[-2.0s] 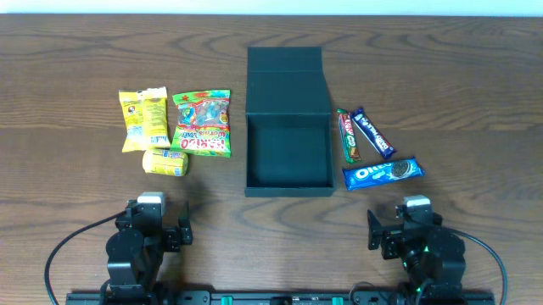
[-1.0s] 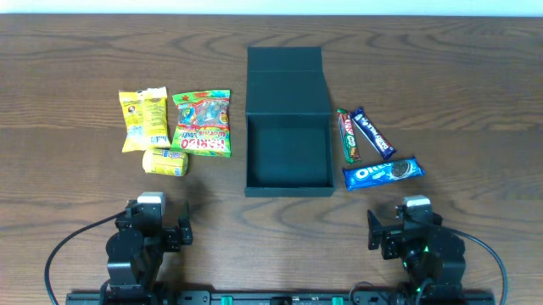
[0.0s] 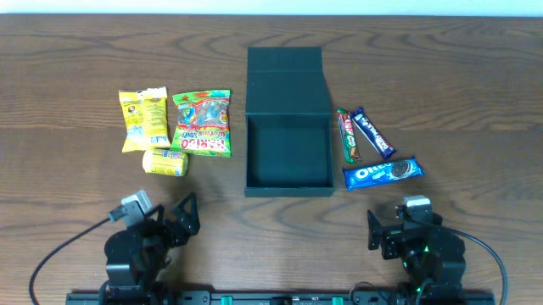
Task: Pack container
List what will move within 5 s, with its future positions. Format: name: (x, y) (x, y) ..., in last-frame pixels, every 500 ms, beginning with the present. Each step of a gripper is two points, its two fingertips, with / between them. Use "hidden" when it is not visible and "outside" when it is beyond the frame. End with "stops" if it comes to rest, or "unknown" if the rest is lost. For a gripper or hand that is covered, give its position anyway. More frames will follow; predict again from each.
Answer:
green Haribo candy bag: (202, 123) (202, 123) (202, 123) (202, 122) (203, 116) (201, 117) (239, 93) (275, 147) (276, 159) stops
robot's left gripper: (166, 198)/(197, 192) (168, 152)/(203, 153) (176, 106)/(218, 110) (187, 119)/(224, 124) (204, 119)/(212, 120) (206, 119)/(207, 119) (244, 94)/(245, 94) (279, 144)/(289, 143) (265, 141)/(305, 137) (252, 129)/(296, 129) (245, 137)/(289, 137)
robot's right gripper: (370, 213)/(413, 206) (370, 212)/(413, 206) (370, 212)/(413, 206) (370, 213)/(413, 206) (370, 213)/(413, 206) (372, 205)/(413, 205) (374, 201)/(412, 207) (361, 206)/(396, 207) (357, 199)/(391, 194) (365, 163)/(399, 177) (345, 160)/(371, 186)

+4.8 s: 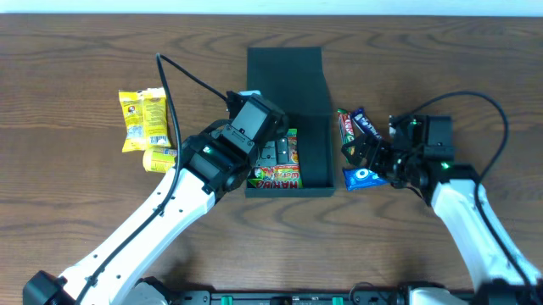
blue Oreo pack: (384, 173) (384, 173) (383, 174) (378, 159) (354, 142) (314, 155) stops
yellow snack bag: (145, 119) (145, 119) (145, 119) (145, 119) (145, 119) (145, 119) hidden hidden (144, 118) (140, 114) (126, 102)
robot's left gripper: (247, 135)/(291, 135) (245, 137)/(289, 138) (245, 137)/(289, 138) (234, 134)/(278, 134) (187, 121)/(231, 111) (185, 124)/(229, 113) (137, 135)/(180, 117) (113, 116)/(151, 99) (132, 124)/(167, 114) (147, 116)/(151, 115) (134, 103)/(139, 101)
robot's right gripper: (344, 148)/(373, 164) (358, 158)/(381, 186) (364, 160)/(380, 181) (377, 164)/(389, 175) (325, 142)/(341, 142) (301, 159)/(331, 148) (308, 154)/(341, 147) (321, 146)/(357, 143) (321, 146)/(357, 144) (339, 132)/(372, 130) (336, 145)/(359, 143)

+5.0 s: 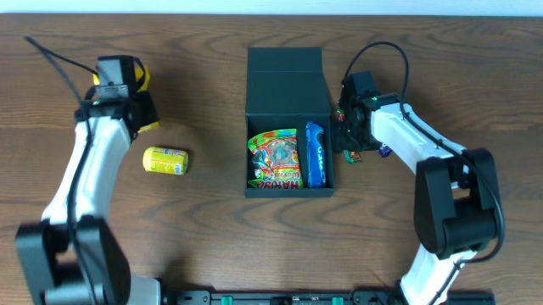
yellow snack bag: (126, 102) (197, 104) (261, 123) (278, 145) (284, 156) (285, 155) (289, 157) (292, 158) (288, 157) (280, 156) (273, 156)
red and green KitKat bar: (348, 136) (349, 134) (363, 116) (367, 115) (350, 128) (323, 142) (315, 150) (307, 158) (304, 158) stops
robot's left gripper: (134, 103)/(139, 101) (197, 102)/(202, 102) (268, 132)/(273, 133) (268, 153)/(308, 152) (233, 135)/(279, 130) (216, 142)/(263, 137) (204, 142)/(252, 138) (216, 153)/(218, 152) (214, 154)/(224, 152) (213, 154)/(225, 151) (210, 154)/(228, 151)
robot's right gripper: (336, 145)/(359, 143) (344, 144)/(350, 144) (360, 123)/(366, 123) (376, 126)/(382, 127) (338, 134)/(344, 134) (316, 156)/(327, 156) (317, 159)/(330, 159) (292, 165)/(310, 162) (292, 167)/(292, 167) (281, 167)/(281, 167) (269, 169)/(272, 169)

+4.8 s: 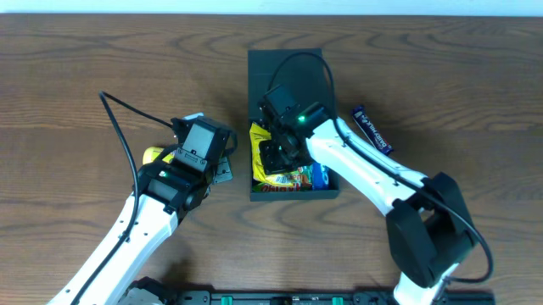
small yellow candy bottle: (165, 161) (165, 161) (165, 161) (165, 163) (164, 164) hidden hidden hidden (298, 155) stops
robot's left gripper: (212, 154)/(226, 151) (200, 154)/(235, 146) (161, 171)/(194, 144) (165, 178)/(179, 144) (164, 165)/(175, 149) (167, 126)/(179, 119) (290, 126)/(306, 126) (295, 147)/(326, 149) (232, 121)/(269, 115) (209, 128)/(248, 119) (209, 128)/(248, 119)
robot's right gripper: (272, 168)/(272, 168) (262, 171)/(287, 167) (314, 124)/(352, 125) (316, 129)/(355, 130) (318, 129)/(357, 130) (351, 119)/(392, 124) (395, 120)/(435, 135) (394, 122)/(435, 136) (375, 119)/(410, 126) (360, 131)/(388, 128) (367, 136)/(376, 135)

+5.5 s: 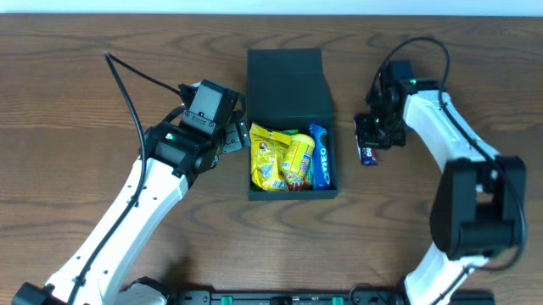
dark blue Dairy Milk bar: (365, 139) (338, 134) (327, 150) (323, 156) (321, 155) hidden hidden hidden hidden hidden hidden
dark green box with hinged lid: (291, 125) (291, 125) (291, 125) (291, 125) (289, 123) (288, 134) (288, 159) (286, 161) (281, 161) stops
robot's left gripper: (209, 128)/(248, 119) (210, 129)/(249, 120) (226, 110)/(231, 109) (231, 104)/(232, 103) (250, 87)/(251, 87) (247, 74)/(247, 73) (222, 78)/(223, 78) (241, 144)/(241, 144) (290, 164)/(290, 164) stops
robot's right gripper: (362, 144)/(365, 145) (323, 143)/(326, 143) (339, 135)/(341, 136) (349, 113)/(349, 113) (317, 102)/(317, 102) (326, 86)/(326, 86) (371, 94)/(371, 94) (345, 166)/(345, 166) (321, 196)/(321, 196) (322, 204)/(322, 204) (290, 207)/(290, 207)

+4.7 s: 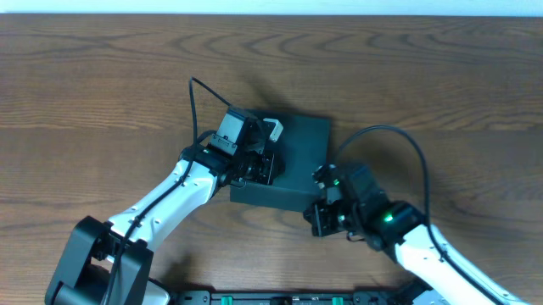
robot's left gripper: (291, 164)/(291, 164) (291, 164)/(291, 164) (288, 163)/(288, 163) (211, 190)/(212, 190) (194, 213)/(230, 217) (188, 216)/(225, 219) (143, 182)/(184, 178) (151, 180)/(192, 181) stops
robot's right gripper: (304, 216)/(304, 216) (291, 203)/(291, 203) (307, 207)/(307, 207) (378, 209)/(378, 209) (349, 227)/(384, 232) (348, 231)/(383, 237) (347, 231)/(382, 237) (347, 231)/(382, 238) (350, 230)/(387, 236) (393, 197)/(430, 214) (362, 207)/(402, 210)

